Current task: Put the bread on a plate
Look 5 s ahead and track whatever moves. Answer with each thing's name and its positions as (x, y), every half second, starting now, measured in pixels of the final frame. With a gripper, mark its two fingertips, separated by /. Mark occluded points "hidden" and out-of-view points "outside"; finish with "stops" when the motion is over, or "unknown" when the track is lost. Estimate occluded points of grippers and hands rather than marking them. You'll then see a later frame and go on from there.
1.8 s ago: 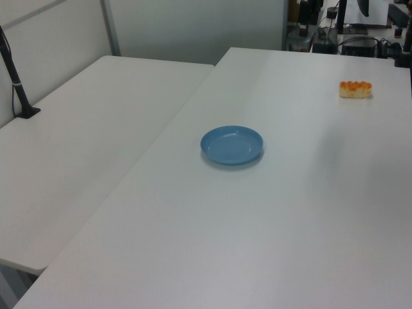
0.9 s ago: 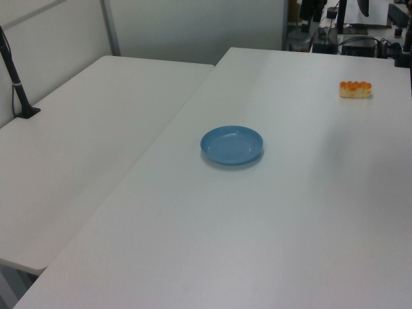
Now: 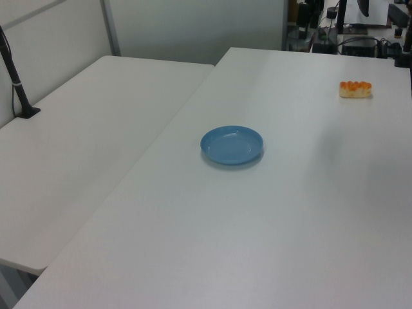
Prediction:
orange-topped bread roll: (355, 89) (355, 89) (355, 89) (355, 89) (355, 89) (355, 89) (355, 89) (355, 89) (355, 89) (354, 89) (329, 74)
gripper: (314, 30)/(303, 40) (311, 31)/(301, 41) (309, 33)/(298, 43) (309, 33)/(298, 43) (321, 29)/(316, 39) (352, 35)/(350, 44) (362, 57)/(363, 68) (366, 70)/(366, 80) (358, 84)/(356, 93) (355, 89)/(354, 94) (333, 75)/(332, 77)

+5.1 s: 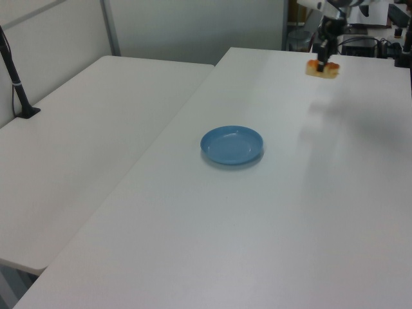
orange-topped bread roll: (323, 70) (284, 72) (262, 107) (245, 127) (236, 138) (232, 141) stops
gripper: (324, 71)/(322, 73) (285, 73)/(281, 74) (263, 112)/(259, 113) (245, 130)/(242, 132) (238, 137)/(235, 139) (234, 140)/(228, 145) (237, 121)/(222, 133) (271, 72)/(253, 82) (309, 32)/(294, 42) (325, 33)/(310, 43) (318, 33)/(308, 44)

